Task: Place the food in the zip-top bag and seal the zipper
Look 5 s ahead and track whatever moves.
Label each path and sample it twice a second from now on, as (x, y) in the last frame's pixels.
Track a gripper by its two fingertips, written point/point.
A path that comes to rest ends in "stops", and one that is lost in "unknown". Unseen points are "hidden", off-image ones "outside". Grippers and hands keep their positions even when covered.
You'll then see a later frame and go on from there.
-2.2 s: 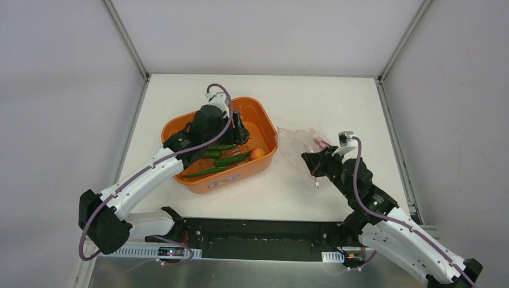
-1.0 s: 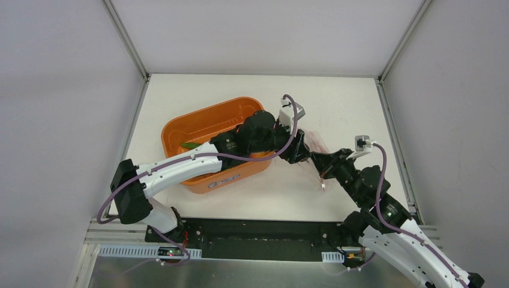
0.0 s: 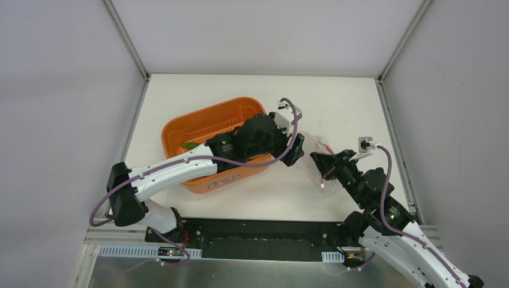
short green cucumber: hidden hidden (232, 159) (232, 159) (230, 160) (217, 163) hidden hidden (226, 150) (230, 148) (232, 148)
tapered green pepper: hidden hidden hidden (200, 158) (201, 158) (207, 164) (204, 161) (206, 159) (218, 157) (222, 155) (224, 154)
robot's left gripper: (287, 138)/(304, 152) (249, 132)/(272, 145) (202, 139)/(225, 150) (208, 150)/(223, 165) (213, 150)/(226, 165) (215, 156)/(223, 164) (213, 149)/(222, 156) (213, 135)/(223, 142) (221, 144)/(231, 148) (225, 145)/(235, 147) (225, 142)/(242, 145)

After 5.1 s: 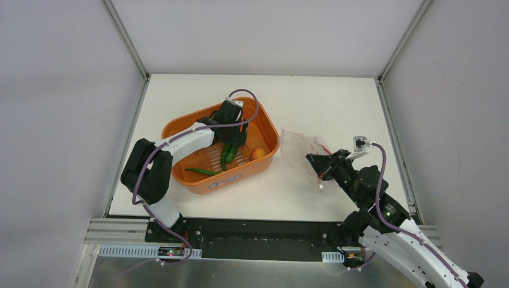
short green cucumber: (233, 148) (234, 144) hidden hidden (246, 138) (271, 139) (292, 143) (304, 158) (312, 166) stops
red chili pepper: (327, 151) (327, 151) (327, 151) (327, 151) (326, 151) hidden hidden hidden (327, 184) stops
robot's left gripper: (227, 138)/(243, 142) (234, 140)/(241, 141) (234, 131)/(240, 132) (230, 123)/(236, 124) (273, 111)/(276, 115) (302, 112)/(303, 118) (311, 119)/(313, 126) (304, 125)/(313, 144) (250, 120)/(269, 136) (210, 150)/(230, 160) (215, 154)/(233, 162)

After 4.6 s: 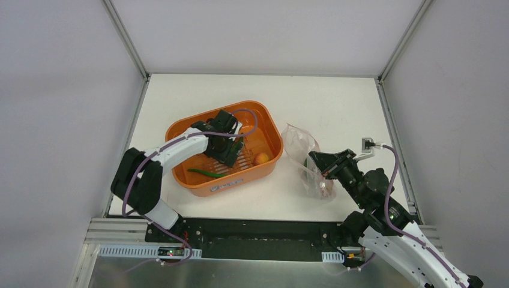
clear zip-top bag: (310, 162) (310, 162) (310, 162) (310, 162) (310, 162) (310, 162) (307, 164) (307, 164) (309, 163) (312, 159) (322, 149)
short green cucumber: (312, 166) (312, 166) (312, 166) (312, 166) (312, 166) (312, 167) (310, 170) (308, 174) (308, 173) (312, 170) (323, 162)
tapered green pepper: hidden (231, 150) hidden hidden (231, 123) (252, 129) (270, 160) (277, 160) (285, 152) (293, 146) (307, 137)
thin green chili: (207, 173) (208, 173) (215, 173) stops
round orange fruit: (262, 159) (263, 157) (270, 149) (271, 147) (270, 148) (270, 148) (270, 148) hidden hidden hidden (270, 148)
red chili pepper: (327, 184) (327, 184) (327, 184) (327, 184) (327, 184) (327, 184) (326, 184) (321, 184) (316, 177) (315, 169) (322, 151)
robot's left gripper: (211, 155)/(230, 165) (217, 154)/(234, 161) (228, 154)/(233, 155) (224, 146)/(230, 147) (224, 137)/(230, 138) (252, 149)/(256, 153) (253, 178)/(256, 183) (261, 172)/(264, 177) (268, 165)/(272, 170) (272, 162)/(276, 167) (296, 147)/(300, 151)
robot's right gripper: (311, 152)/(311, 152) (311, 152)/(311, 152) (312, 152)/(312, 152) (311, 152)/(311, 152) (311, 152)/(311, 152) (306, 153)/(306, 153) (299, 156)/(299, 156) (296, 153)/(296, 153) (306, 147)/(306, 147) (309, 142)/(309, 142) (332, 130)/(332, 130)

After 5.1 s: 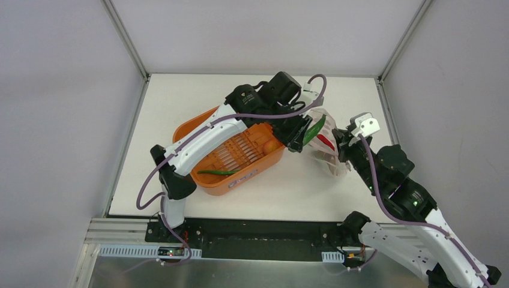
clear zip-top bag: (327, 145) (322, 159) (321, 164) (320, 165) (318, 162) (316, 162) stops
short green cucumber: (328, 159) hidden hidden hidden (324, 177) stops
tapered green pepper: (313, 132) (297, 157) (297, 157) hidden (324, 158) stops
red chili pepper: (325, 142) hidden hidden hidden (332, 158) stops
robot's left gripper: (298, 146)/(302, 150) (290, 166)/(295, 169) (292, 164)/(297, 166) (292, 163)/(300, 166) (285, 157)/(295, 164) (234, 146)/(254, 155) (212, 132)/(235, 138) (210, 135)/(230, 143) (209, 138)/(225, 148) (211, 142)/(216, 146) (215, 143)/(220, 147)
robot's right gripper: (333, 129)/(333, 129) (311, 152)/(311, 152) (304, 160)/(304, 160) (304, 161)/(304, 161) (314, 154)/(314, 154) (311, 156)/(311, 156) (309, 157)/(309, 157) stops

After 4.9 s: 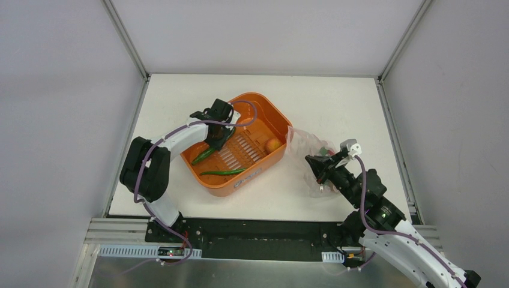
clear zip-top bag: (313, 162) (314, 162) (317, 162) (317, 162) (316, 162) (317, 162) (313, 168) (318, 165) (326, 159) (334, 153) (325, 156)
short green cucumber: (323, 177) (323, 177) (326, 177) (326, 177) (325, 177) (319, 179) (309, 190) (314, 188) (322, 181) (329, 175) (324, 182)
tapered green pepper: (325, 158) (325, 158) (328, 158) (327, 158) (326, 159) (319, 163) (310, 185) (314, 185) (322, 179) (330, 173) (324, 179)
long green cucumber: (213, 147) (215, 142) (225, 136) (233, 116) (273, 122) (302, 129) (313, 144) (319, 152) (326, 157) (333, 162) (323, 169)
red chili pepper: (332, 158) (332, 158) (335, 158) (332, 158) (332, 158) (331, 176) (316, 196) (320, 194) (329, 188) (338, 182) (336, 184)
robot's left gripper: (214, 145)/(219, 148) (213, 138)/(218, 141) (223, 138)/(227, 140) (235, 119)/(239, 122) (276, 126)/(279, 131) (305, 128)/(307, 134) (314, 139)/(315, 146) (310, 139)/(314, 155) (278, 126)/(289, 149) (227, 135)/(246, 148) (218, 141)/(238, 150)
robot's right gripper: (306, 156)/(306, 156) (309, 156)/(309, 156) (315, 156)/(315, 156) (314, 157)/(314, 157) (313, 157)/(313, 157) (314, 156)/(314, 156) (323, 150)/(323, 150) (324, 151)/(324, 151) (323, 153)/(323, 153) (344, 140)/(344, 140) (332, 140)/(332, 140)

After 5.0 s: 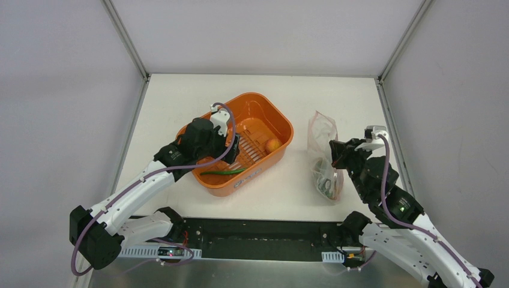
orange plastic basket: (234, 144) (234, 144) (234, 144) (234, 144) (223, 132) (214, 121) stops
long green cucumber: (323, 169) (325, 167) (326, 165) (328, 163) stops
thin green chili: (222, 173) (222, 173) (222, 173) (222, 173) (220, 161) (221, 145) (226, 140) stops
round orange fruit: (273, 146) (273, 146) (273, 146) (273, 146) (258, 129) (244, 108) (243, 103) (243, 103) hidden hidden (245, 103)
robot's left gripper: (219, 141)/(239, 150) (218, 131)/(239, 140) (232, 127)/(250, 133) (231, 139)/(249, 147) (236, 115)/(254, 120) (199, 115)/(217, 110) (225, 120)/(241, 115) (239, 117)/(256, 112) (244, 121)/(258, 117) (254, 120)/(270, 118) (240, 131)/(256, 128)
robot's right gripper: (332, 140)/(332, 140) (331, 139)/(331, 139) (334, 153)/(334, 153) (336, 163)/(336, 163) (342, 161)/(342, 161) (345, 160)/(345, 160) (345, 161)/(345, 161) (344, 160)/(344, 160) stops

